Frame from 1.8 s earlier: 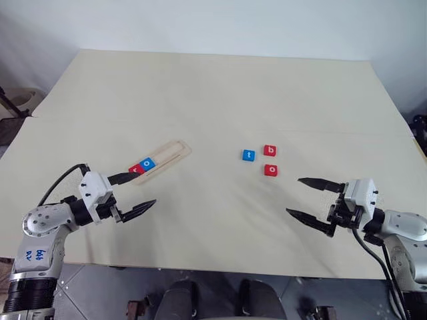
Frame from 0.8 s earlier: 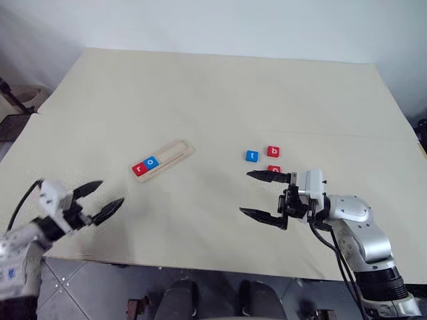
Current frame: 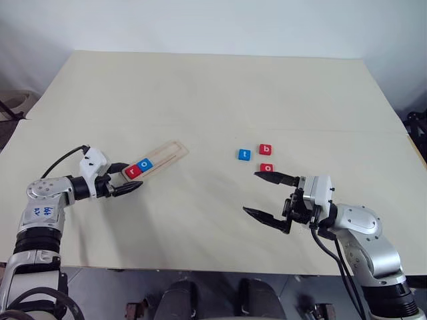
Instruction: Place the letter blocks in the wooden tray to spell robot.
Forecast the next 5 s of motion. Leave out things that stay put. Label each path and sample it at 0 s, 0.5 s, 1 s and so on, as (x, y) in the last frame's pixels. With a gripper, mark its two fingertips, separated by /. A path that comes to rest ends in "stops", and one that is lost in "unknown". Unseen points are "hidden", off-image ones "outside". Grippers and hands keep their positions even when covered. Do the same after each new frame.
wooden tray: (155, 161) (204, 182) (239, 193) (246, 191) (243, 191) (242, 191) (242, 191) (242, 191) (237, 190) stops
red letter r block: (133, 172) (179, 184) (212, 189) (219, 187) (217, 187) (216, 187) (216, 187) (215, 187) (211, 188) stops
blue letter o block: (145, 165) (192, 181) (226, 190) (233, 188) (230, 187) (229, 187) (229, 187) (229, 187) (225, 187) stops
blue letter t block: (244, 155) (248, 155) (250, 155) (248, 155) (245, 155) (243, 154) (243, 154) (243, 154) (238, 154) stops
left gripper: (130, 165)/(143, 182) (179, 175)/(184, 197) (214, 179)/(214, 205) (211, 174)/(212, 200) (173, 169)/(180, 196) (154, 167)/(166, 195) (156, 164)/(169, 192) (160, 164)/(173, 192) (161, 165)/(176, 193) (161, 165)/(176, 193) (165, 161)/(179, 190)
right gripper: (254, 173)/(243, 207) (289, 186)/(275, 217) (318, 199)/(298, 227) (331, 196)/(307, 220) (319, 169)/(294, 184) (296, 152)/(271, 163) (289, 151)/(265, 162) (278, 149)/(259, 157) (264, 142)/(253, 149) (262, 142)/(253, 149) (273, 144)/(264, 151)

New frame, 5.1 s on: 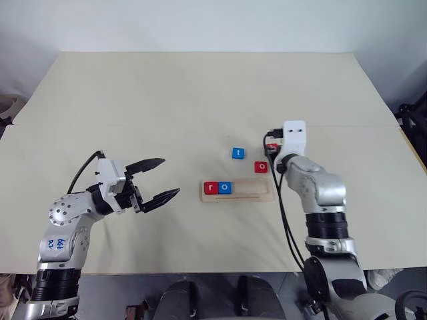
red letter b block: (272, 149) (298, 177) (298, 186) (300, 190) (302, 190) (299, 191) (268, 187) (242, 186) stops
left gripper: (165, 160)/(180, 189) (176, 164)/(187, 194) (177, 167)/(186, 198) (176, 172)/(184, 203) (175, 174)/(182, 205) (178, 175)/(185, 207) (180, 178)/(187, 210) stops
right gripper: (276, 144)/(266, 151) (304, 170)/(289, 177) (315, 169)/(291, 179) (325, 177)/(308, 199) (317, 179)/(311, 206) (302, 182)/(300, 200) (268, 180)/(268, 194) (241, 179)/(242, 194) (240, 180)/(241, 194) (241, 179)/(243, 198) (261, 167)/(258, 194)

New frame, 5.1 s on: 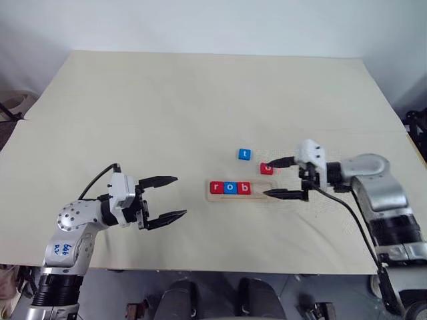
red letter o block: (267, 169) (267, 168) (270, 170) (264, 168) (267, 169) (266, 169) (266, 169) (266, 168) (266, 166) (278, 167) (301, 192)
left gripper: (178, 179)/(187, 211) (178, 171)/(187, 200) (177, 169)/(187, 198) (175, 167)/(185, 194) (174, 166)/(185, 194) (176, 164)/(188, 193) (178, 164)/(189, 194) (176, 167)/(187, 196) (174, 167)/(186, 197) (177, 166)/(187, 196) (187, 167)/(195, 196)
right gripper: (266, 165)/(262, 193) (318, 160)/(302, 181) (351, 181)/(326, 201) (352, 184)/(322, 202) (312, 146)/(291, 164) (287, 151)/(270, 170) (282, 153)/(266, 171) (272, 156)/(257, 167) (269, 159)/(259, 170) (280, 161)/(271, 171) (304, 186)/(294, 195)

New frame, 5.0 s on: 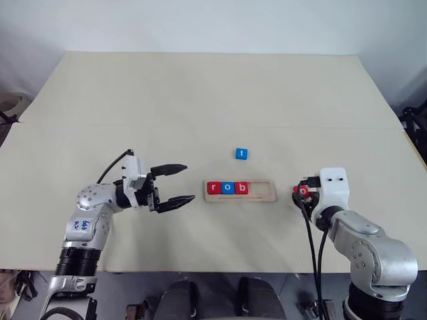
red letter o block: (301, 192) (303, 193) (301, 192) (299, 191) (265, 187) (257, 186) (256, 184) (256, 181) (254, 181) stops
left gripper: (187, 167)/(195, 196) (185, 169)/(193, 197) (184, 169)/(192, 200) (187, 175)/(194, 208) (186, 177)/(193, 209) (183, 178)/(191, 210) (183, 178)/(191, 209) (183, 177)/(192, 209) stops
right gripper: (304, 186)/(294, 195) (318, 184)/(298, 204) (307, 181)/(302, 205) (299, 184)/(297, 199) (263, 180)/(263, 193) (254, 180)/(254, 193) (256, 176)/(257, 198) (263, 170)/(263, 192) (260, 181)/(260, 185) (260, 179)/(259, 183) (258, 159)/(258, 161)

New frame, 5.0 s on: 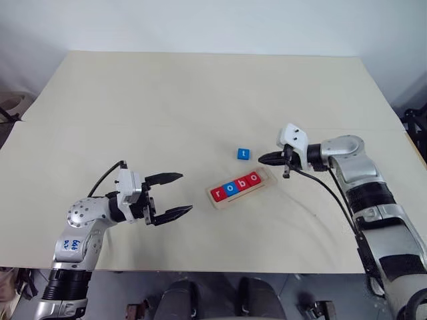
wooden tray: (241, 187) (237, 184) (231, 178) (230, 178) (230, 179) (227, 187) (226, 198) (227, 199) (226, 199) (224, 202) (222, 203)
red letter r block: (218, 194) (214, 184) (208, 167) (207, 167) (207, 169) (203, 176) (201, 189) (202, 189) (200, 191) (198, 197) (196, 201)
blue letter o block: (230, 189) (226, 182) (219, 171) (218, 171) (218, 172) (215, 180) (214, 192) (215, 193) (214, 194) (212, 198) (211, 200)
red letter b block: (242, 183) (238, 181) (231, 175) (230, 175) (230, 177) (227, 185) (227, 196) (228, 197) (227, 197) (225, 198) (224, 199)
red letter o block: (253, 178) (250, 179) (244, 180) (243, 180) (243, 181) (240, 189) (240, 200) (241, 201) (241, 200) stops
right gripper: (258, 159)/(258, 161) (256, 166)/(256, 169) (255, 171)/(255, 173) (244, 163)/(244, 165) (230, 164)/(230, 166) (222, 174)/(222, 176) (225, 184)/(225, 186) (238, 188)/(238, 190) (249, 219)/(249, 221) (252, 210)/(252, 213) (256, 193)/(256, 196)

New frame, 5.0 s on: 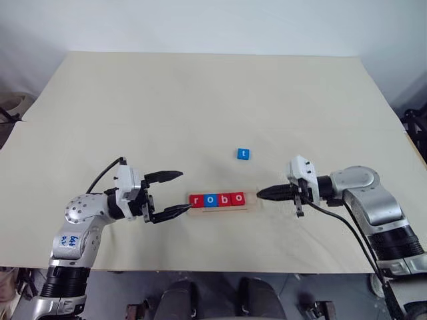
blue letter t block: (244, 154) (244, 154) (244, 154) (245, 155) (244, 154) (243, 154) (240, 152) (250, 159) (276, 180) (281, 190) (280, 191)
left gripper: (183, 173)/(193, 204) (179, 173)/(189, 204) (176, 173)/(186, 204) (176, 173)/(186, 204) (177, 170)/(186, 200) (176, 172)/(186, 201) (170, 176)/(181, 205) (173, 175)/(183, 205) (182, 174)/(190, 204) stops
right gripper: (256, 193)/(256, 196) (249, 194)/(249, 197) (251, 189)/(250, 194) (282, 166)/(276, 179) (292, 158)/(276, 175) (260, 149)/(243, 160) (244, 147)/(233, 157) (254, 156)/(246, 164) (282, 178)/(272, 187) (296, 187)/(277, 200) (285, 182)/(279, 210)

